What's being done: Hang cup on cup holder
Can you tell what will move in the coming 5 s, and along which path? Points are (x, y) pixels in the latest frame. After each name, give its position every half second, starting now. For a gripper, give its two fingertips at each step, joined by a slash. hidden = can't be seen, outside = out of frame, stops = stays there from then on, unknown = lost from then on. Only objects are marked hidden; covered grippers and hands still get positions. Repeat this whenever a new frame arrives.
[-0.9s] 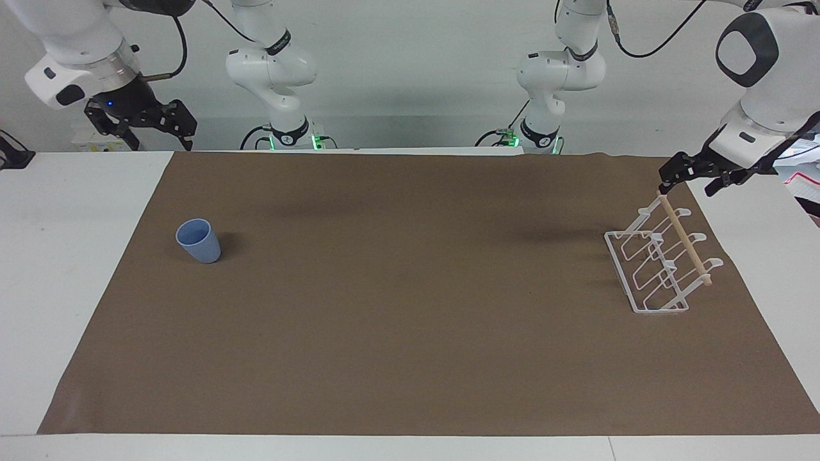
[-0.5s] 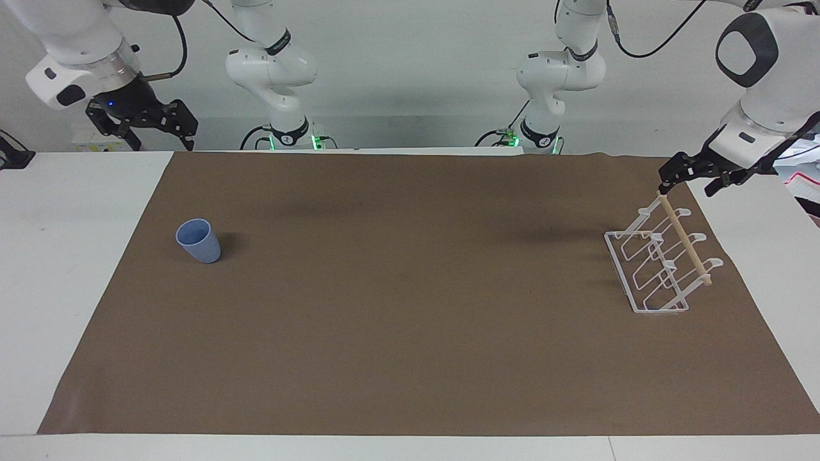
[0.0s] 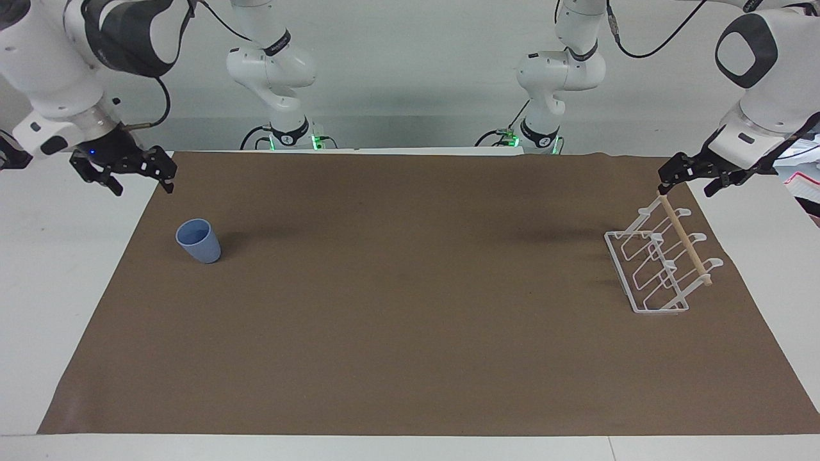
blue plastic cup: (199, 241) (199, 241) (199, 241) (201, 242) (245, 222) (336, 201) (418, 190) (442, 185) (446, 185) (508, 204) (590, 213)
robot's left gripper: (664, 190)/(707, 191) (665, 190)/(707, 192) (665, 191)/(707, 192) (663, 192)/(704, 191) (628, 196)/(658, 180) (546, 202)/(553, 172) (509, 203)/(497, 168) (458, 211)/(450, 175) (451, 211)/(445, 184) (523, 227)/(518, 201) (621, 233)/(615, 206)
robot's right gripper: (123, 191)/(170, 188) (157, 243)/(193, 237) (168, 249)/(196, 242) (186, 247)/(190, 246) (216, 231)/(217, 230) (330, 207)/(331, 206) (409, 195)/(410, 194) (435, 190)/(436, 190) (431, 194)/(435, 192) (306, 227)/(337, 217) (176, 164)/(222, 164)

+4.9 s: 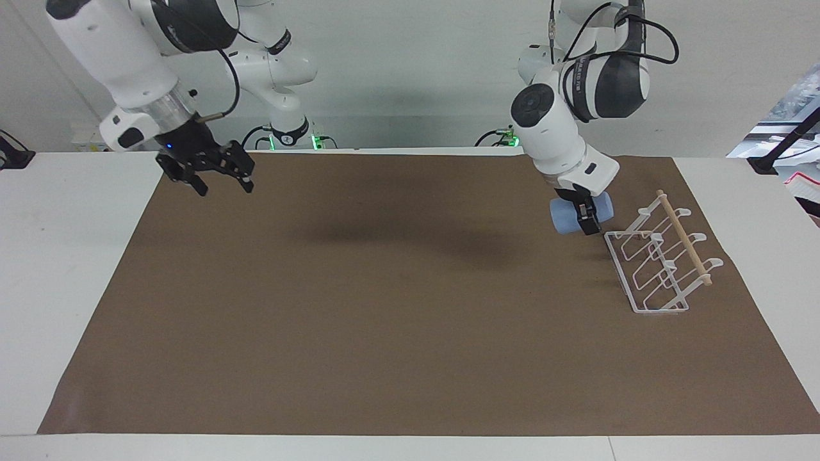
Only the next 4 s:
blue plastic cup: (582, 211) (657, 225) (682, 241) (673, 257) (661, 269) (655, 275) stops
robot's left gripper: (612, 231)/(606, 205) (675, 245)/(670, 216) (706, 257)/(698, 229) (696, 274)/(689, 247) (697, 289)/(691, 251) (710, 258)/(708, 217) (695, 242)/(710, 207) (651, 205)/(687, 190) (639, 183)/(680, 180)
robot's right gripper: (188, 174)/(232, 174) (166, 159)/(214, 162) (164, 156)/(214, 157) (159, 152)/(208, 155) (160, 151)/(210, 154) stops

